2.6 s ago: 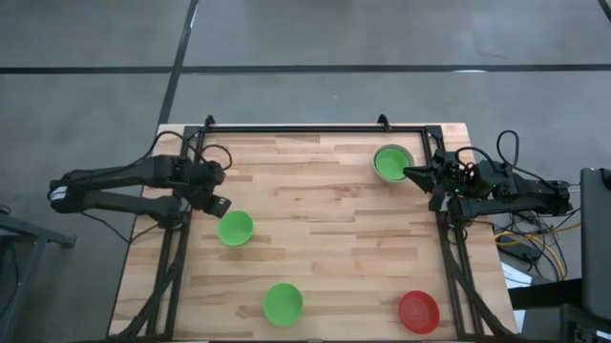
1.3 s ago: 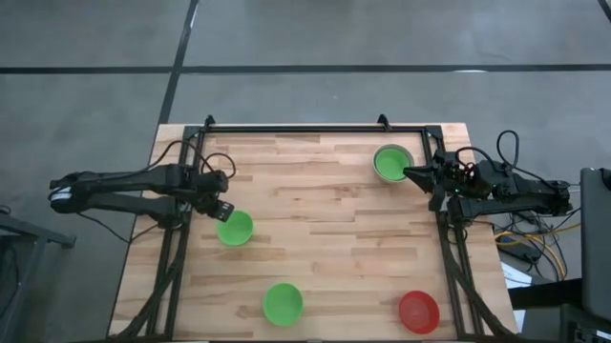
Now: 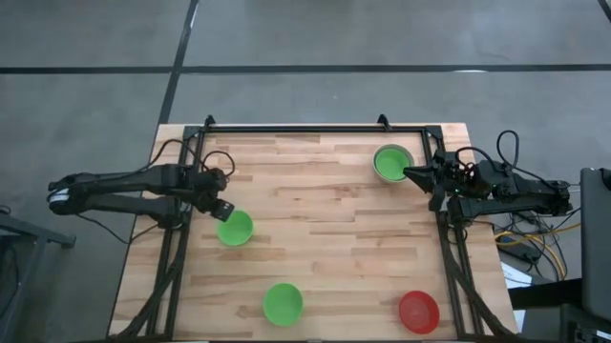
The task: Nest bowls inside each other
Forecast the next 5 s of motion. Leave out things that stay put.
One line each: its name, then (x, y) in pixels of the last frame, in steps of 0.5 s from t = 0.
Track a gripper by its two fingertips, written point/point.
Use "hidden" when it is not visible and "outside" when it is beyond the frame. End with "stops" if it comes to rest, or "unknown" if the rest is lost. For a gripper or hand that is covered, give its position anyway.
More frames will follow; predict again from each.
green bowl: (235, 228) (235, 228) (235, 228) (235, 228) (236, 228) (237, 229) (234, 222) (243, 214) (267, 206) (290, 198) (309, 190)
robot's left gripper: (221, 211)/(225, 214) (221, 214)/(227, 218) (221, 217)/(228, 221) (222, 219)/(227, 223) (223, 222)/(225, 223) (226, 221)/(226, 221) (223, 215)/(223, 215) (232, 205)/(232, 205) (252, 194)/(252, 194) (273, 187)/(274, 187) (300, 177)/(300, 177)

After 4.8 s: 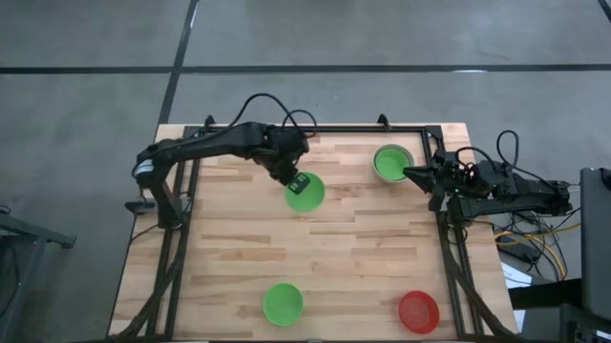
green bowl: (305, 192) (315, 186) (323, 180) (324, 180) (322, 180) (315, 183) (314, 186) (313, 188) (312, 189) (310, 190) (307, 190)
robot's left gripper: (292, 180)/(292, 180) (303, 177)/(303, 177) (306, 175)/(307, 175) (310, 173)/(311, 173) (304, 176)/(304, 176) (300, 174)/(301, 174) (302, 174)/(303, 174) (301, 179)/(302, 180) (301, 179)/(301, 179) (294, 182)/(294, 182) (294, 181)/(294, 181)
robot's right gripper: (402, 173)/(402, 171) (402, 173)/(402, 171) (402, 173)/(402, 171) (402, 173)/(402, 171) (402, 173)/(402, 171) (402, 173)/(402, 171) (402, 173)/(402, 171) (403, 168)/(404, 167) (378, 185)/(379, 184) (362, 179)/(362, 177) (355, 180)/(356, 180)

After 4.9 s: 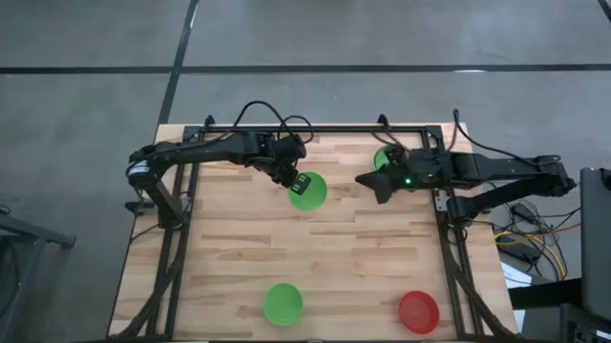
robot's right gripper: (356, 180)/(356, 179) (340, 180)/(341, 178) (345, 185)/(347, 185) (341, 185)/(343, 184) stops

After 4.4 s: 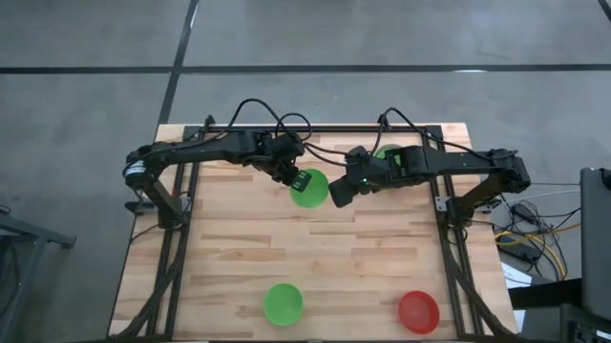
robot's right gripper: (337, 186)/(343, 184) (337, 187)/(343, 183) (336, 186)/(341, 183) (335, 185)/(341, 183) (327, 187)/(334, 185) (325, 188)/(331, 186) (325, 189)/(332, 187) (328, 189)/(334, 188) (328, 188)/(331, 188) (324, 189)/(327, 189) (321, 190)/(324, 189)

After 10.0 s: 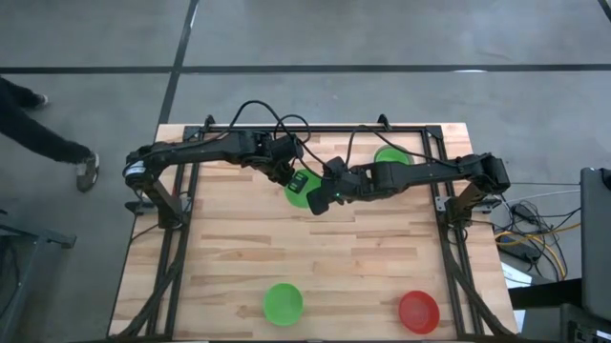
robot's left gripper: (290, 178)/(290, 178) (289, 178)/(291, 179) (287, 178)/(293, 182) (287, 178)/(293, 182) (288, 178)/(294, 182) (291, 173)/(298, 177) (291, 172)/(296, 178) (280, 199)/(282, 205) stops
robot's right gripper: (320, 189)/(320, 189) (320, 189)/(320, 189) (321, 189)/(321, 189) (320, 189)/(321, 189) (322, 185)/(322, 185) (334, 167)/(334, 167) (349, 156)/(349, 156) stops

